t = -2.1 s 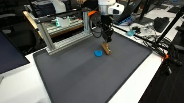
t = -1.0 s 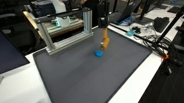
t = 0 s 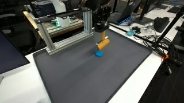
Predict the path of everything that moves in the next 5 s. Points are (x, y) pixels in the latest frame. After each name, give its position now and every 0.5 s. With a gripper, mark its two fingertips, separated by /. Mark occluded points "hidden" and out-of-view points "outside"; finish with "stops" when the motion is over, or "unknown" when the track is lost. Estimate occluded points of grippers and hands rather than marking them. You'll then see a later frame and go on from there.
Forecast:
wooden roller: (103, 42) (99, 43) (98, 43) (97, 45) (97, 47) (99, 50) stops
gripper: (100, 29)/(105, 26) (96, 30)/(103, 28) (95, 31)/(101, 30) (94, 32)/(101, 32) (95, 37)/(101, 36) (96, 39)/(102, 39) stops

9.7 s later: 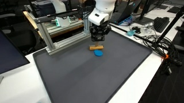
wooden roller: (96, 46) (96, 41) (96, 40) (96, 38) (97, 41) (100, 46) (101, 50) stops
gripper: (95, 39)/(101, 38) (95, 33)/(101, 33) (94, 23)/(99, 21) (97, 26)/(100, 23) (99, 28)/(101, 25) (101, 36)/(102, 32) (103, 40)/(104, 36) stops

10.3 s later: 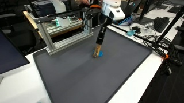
wooden roller: (97, 51) (93, 50) (90, 50) (84, 48) (90, 41) (99, 36) (100, 38) (99, 42) (98, 46) (97, 50) (95, 53)
gripper: (99, 41)/(101, 38) (99, 41)/(100, 38) (97, 41)/(99, 37) (88, 41)/(89, 37) (90, 36)/(92, 32) (98, 25)/(102, 22) (99, 25)/(105, 23) (95, 27)/(102, 27) (96, 29)/(103, 29) (95, 38)/(102, 39) (93, 42)/(100, 42)

